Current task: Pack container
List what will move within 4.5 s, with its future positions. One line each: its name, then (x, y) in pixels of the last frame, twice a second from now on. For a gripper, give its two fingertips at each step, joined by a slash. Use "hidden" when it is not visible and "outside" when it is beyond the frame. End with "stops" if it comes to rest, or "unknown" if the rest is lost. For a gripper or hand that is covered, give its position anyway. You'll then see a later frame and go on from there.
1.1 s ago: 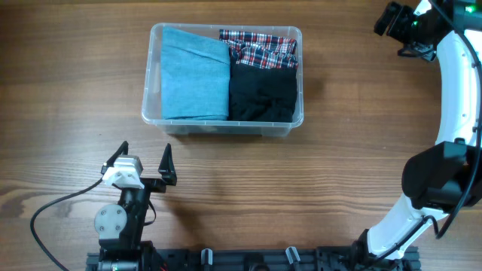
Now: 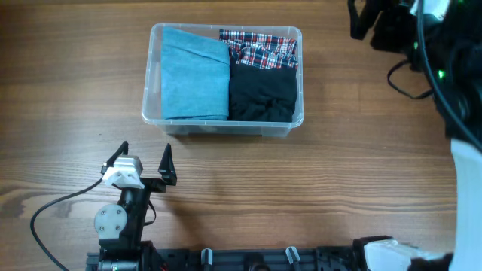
robot's right gripper: outside/(402, 6) (358, 70)/(414, 57) (340, 134)/(389, 120) (333, 141)/(378, 127) (330, 144)/(371, 133) stops

